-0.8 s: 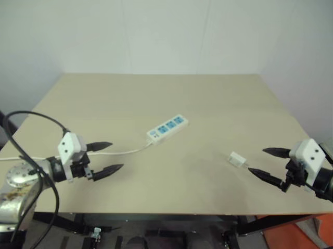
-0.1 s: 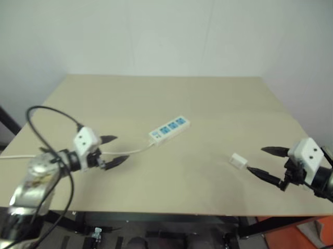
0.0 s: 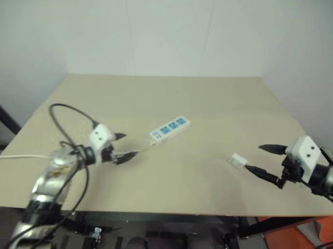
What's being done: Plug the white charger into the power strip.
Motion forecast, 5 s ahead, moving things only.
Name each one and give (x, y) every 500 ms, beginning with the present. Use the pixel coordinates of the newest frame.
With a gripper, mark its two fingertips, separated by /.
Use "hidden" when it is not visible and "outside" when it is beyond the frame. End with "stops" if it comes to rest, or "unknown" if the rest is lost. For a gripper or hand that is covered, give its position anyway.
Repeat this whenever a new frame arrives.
white power strip with blue sockets: (169, 130) (169, 130) (171, 139) (174, 151) (174, 151) (175, 153) (180, 163) (186, 176) stops
left gripper: (126, 135)/(138, 152) (140, 140)/(146, 148) (144, 150)/(147, 157) (144, 153)/(149, 168) (156, 144)/(163, 163) (161, 148)/(168, 166) (166, 155)/(170, 172) (172, 164)/(173, 183) stops
right gripper: (258, 147)/(245, 166) (256, 147)/(242, 166) (254, 146)/(240, 165) (253, 144)/(239, 164) (252, 145)/(238, 165) (250, 145)/(237, 165) (244, 139)/(231, 159) (235, 133)/(223, 149) (239, 143)/(227, 156) (240, 154)/(231, 165) (237, 155)/(230, 164)

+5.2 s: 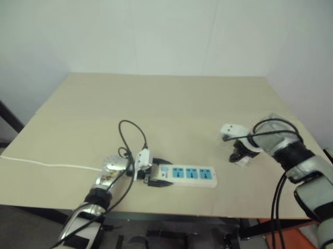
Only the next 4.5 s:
white charger: (241, 159) (198, 151) (178, 156) (176, 159) (177, 161) (177, 163) (177, 165) (180, 168) stops
right gripper: (236, 153)/(229, 161) (192, 142)/(188, 150) (173, 148)/(170, 156) (171, 151)/(168, 159) (172, 152)/(169, 161) (172, 155)/(169, 164) (172, 157)/(169, 167) (176, 160)/(173, 171) (176, 161)/(172, 177) (177, 161)/(175, 182)

